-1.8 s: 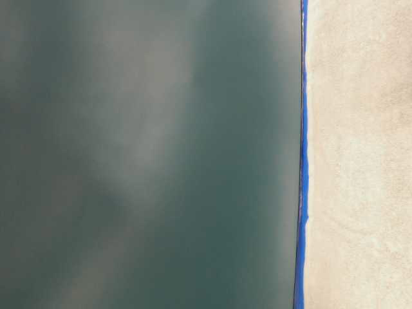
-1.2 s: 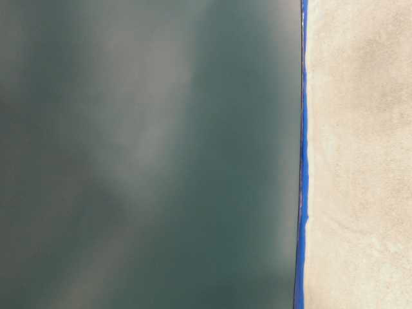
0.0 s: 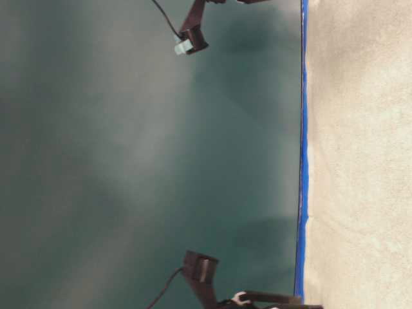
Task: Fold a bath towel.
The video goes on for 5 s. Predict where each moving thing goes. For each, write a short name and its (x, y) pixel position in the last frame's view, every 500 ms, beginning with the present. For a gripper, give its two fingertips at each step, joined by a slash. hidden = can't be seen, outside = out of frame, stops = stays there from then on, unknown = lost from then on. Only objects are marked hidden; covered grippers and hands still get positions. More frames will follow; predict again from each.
cream bath towel: (360, 154) (360, 154) (359, 154) (321, 154) (330, 153) (382, 150) hidden hidden hidden hidden hidden
left gripper: (301, 299)/(323, 307) (310, 301)/(323, 306) (318, 303)/(323, 306) outside outside outside outside outside outside outside outside

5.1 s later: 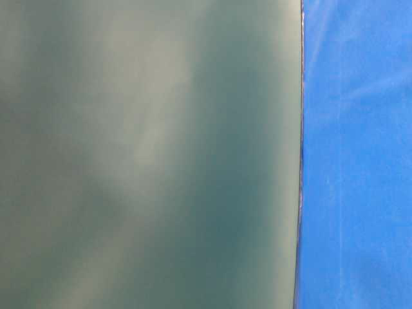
cream bath towel: hidden hidden hidden hidden (294, 154) (240, 169) (231, 175) (281, 161) (329, 150) (357, 141) (361, 134)
right gripper: outside outside outside outside outside outside outside outside outside (268, 54)/(265, 50) (265, 69)/(261, 65)

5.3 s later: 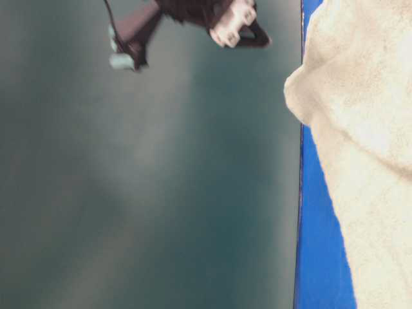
cream bath towel: (367, 132) (367, 132) (367, 132) (367, 131) (366, 125) (363, 128) (368, 153) (372, 166) (373, 171) stops
right gripper: (271, 42)/(266, 41) outside outside (341, 10)/(337, 8) outside outside (351, 139)/(346, 134) (391, 163)/(385, 155) (385, 161)/(377, 155) (354, 143)/(346, 139) (349, 123)/(342, 120)

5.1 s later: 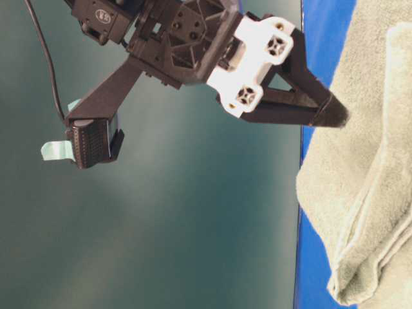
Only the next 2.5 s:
cream bath towel: (373, 171) (373, 171) (373, 171) (344, 171) (345, 168) (354, 165)
left gripper: outside outside outside (265, 108)/(273, 126) (271, 86)/(288, 101) (278, 60)/(306, 71)
right gripper: (348, 120)/(342, 117) (351, 104)/(345, 101) (357, 53)/(350, 51) outside outside outside

